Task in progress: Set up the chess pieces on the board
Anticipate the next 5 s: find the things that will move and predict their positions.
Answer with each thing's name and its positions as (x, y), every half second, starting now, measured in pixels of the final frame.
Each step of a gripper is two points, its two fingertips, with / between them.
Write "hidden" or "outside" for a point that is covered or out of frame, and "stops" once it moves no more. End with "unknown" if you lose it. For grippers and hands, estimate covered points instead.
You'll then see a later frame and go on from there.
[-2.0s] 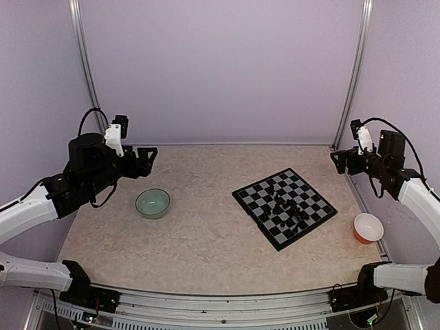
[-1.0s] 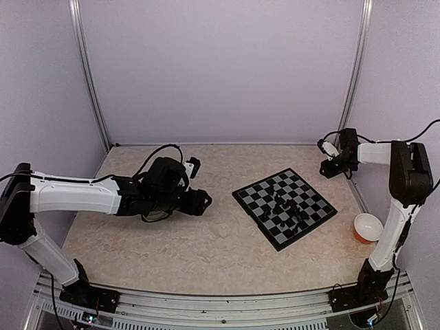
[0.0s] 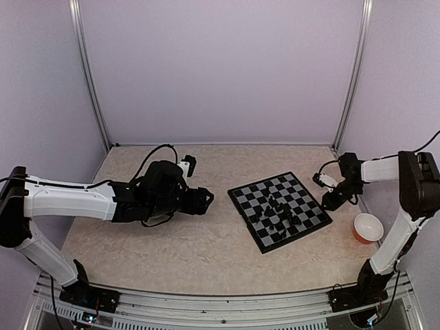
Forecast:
black and grey chessboard: (279, 210) (256, 215) (241, 216) (241, 216) (241, 216) (243, 221) (250, 229) (255, 239) (255, 246) stops
black chess pawn: (252, 219) (220, 214) (202, 206) (183, 197) (168, 189) (155, 184) (143, 181) (133, 180) (126, 179) hidden (112, 177)
black chess pawn: (268, 195) (248, 197) (240, 197) (240, 197) (240, 197) (243, 200) (252, 207) (262, 220) (261, 233) stops
tall black chess piece: (267, 192) (248, 193) (241, 192) (241, 192) (241, 192) (244, 196) (254, 204) (266, 217) (270, 228) stops
robot's left gripper: (192, 194)/(213, 197) (184, 193)/(206, 194) (171, 203)/(193, 202) (169, 223)/(189, 221) (180, 238)/(195, 237) (182, 243)/(196, 242) (187, 240)/(201, 240) (187, 235)/(201, 236) (189, 228)/(203, 230) (152, 157)/(173, 155) (105, 156)/(122, 151)
robot's right gripper: (321, 207)/(325, 204) (299, 225)/(301, 221) (288, 228)/(290, 224) (279, 187)/(283, 182) (273, 181)/(275, 178) (278, 193)/(281, 190) (286, 207)/(288, 204) (293, 223)/(295, 220) (295, 235)/(296, 232) (302, 237)/(305, 229) (305, 233)/(308, 226)

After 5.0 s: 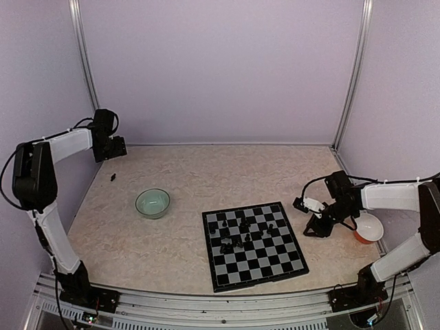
black chess pawn: (113, 177) (109, 177) (107, 177) (105, 177) (104, 178) (103, 178) (103, 179) hidden hidden (208, 212) (235, 222)
robot's left gripper: (105, 156)/(122, 151) (99, 169)/(111, 164) (102, 170)/(114, 165) (102, 178)/(112, 175) (102, 178)/(109, 176) (102, 180)/(107, 178) (103, 180)/(106, 179) (106, 180)/(107, 179) (141, 147)/(143, 147) (201, 216)/(202, 218) (230, 227)/(231, 229)
robot's right gripper: (305, 233)/(308, 226) (308, 232)/(312, 226) (309, 233)/(312, 227) (309, 233)/(313, 227) (310, 232)/(313, 227) (310, 233)/(313, 228) (310, 234)/(313, 229) (310, 234)/(313, 229) (311, 229)/(314, 224) (291, 202)/(292, 192) (265, 208)/(261, 199)

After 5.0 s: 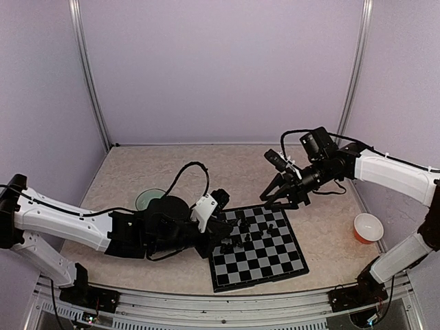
black chess pawn: (234, 222) (244, 222) (247, 221) (247, 221) (259, 218) (281, 227) (292, 246) (291, 254) (291, 251) (271, 236) hidden
robot's left gripper: (230, 227)/(231, 229) (239, 223)/(241, 225) (243, 227)/(245, 229) (244, 227)/(246, 229) (244, 228)/(246, 230) (230, 229)/(232, 231) (226, 228)/(228, 229) (225, 227)/(227, 229) (224, 227)/(226, 229) (248, 236)/(250, 238) (256, 242)/(257, 243)
robot's right gripper: (265, 208)/(261, 199) (256, 220)/(252, 212) (253, 219)/(250, 214) (252, 218)/(251, 215) (254, 218)/(253, 217) (293, 233)/(293, 232) (296, 246)/(296, 244) (294, 253)/(294, 251) (293, 256)/(292, 248) (275, 234)/(271, 222) (265, 243)/(259, 229)

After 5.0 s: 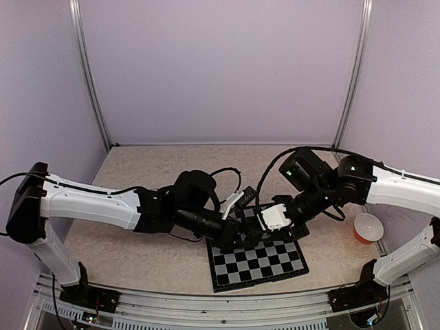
black chess pawn: hidden hidden hidden (263, 221) (264, 217) (264, 217) (267, 213) (274, 205) hidden hidden hidden
robot's left gripper: (256, 243)/(257, 243) (257, 239)/(258, 239) (254, 235)/(258, 236) (232, 217)/(241, 223) (243, 208)/(254, 218) (253, 207)/(263, 216) (260, 207)/(267, 213) (267, 205)/(269, 207) (287, 225)/(289, 227) (282, 256)/(284, 258) (284, 258)/(286, 260)
robot's right gripper: (265, 242)/(259, 229) (263, 246)/(258, 234) (259, 237)/(257, 233) (267, 221)/(266, 218) (265, 218)/(264, 216) (266, 218)/(264, 216) (266, 218)/(264, 216) (275, 216)/(270, 206) (313, 192)/(319, 182) (317, 187)/(325, 178) (317, 187)/(325, 178)

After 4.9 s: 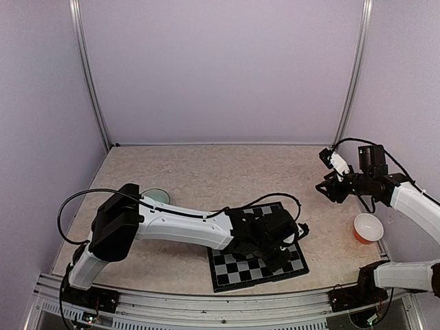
robot's left gripper: (284, 258)/(285, 260) (283, 256)/(287, 261) (282, 249)/(290, 258) (262, 208)/(272, 215) (261, 223)/(269, 229) (261, 226)/(267, 231) (262, 231)/(263, 233) (267, 243)/(269, 244) (272, 255)/(273, 256) (275, 259)/(277, 260) (271, 256)/(278, 262)

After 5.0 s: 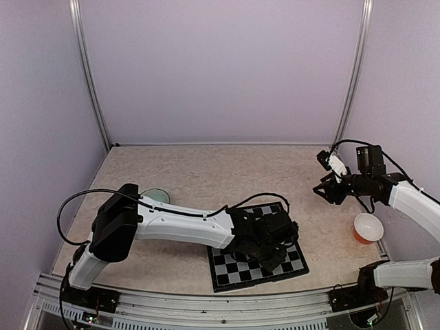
robot's left gripper: (271, 256)/(278, 262) (271, 222)/(282, 230) (262, 221)/(272, 228) (268, 224)/(273, 227) (270, 228)/(273, 230) (273, 239)/(276, 241) (260, 267)/(263, 270) (258, 267)/(261, 270) (257, 268)/(260, 271) (252, 244)/(265, 256) (232, 215)/(245, 222)

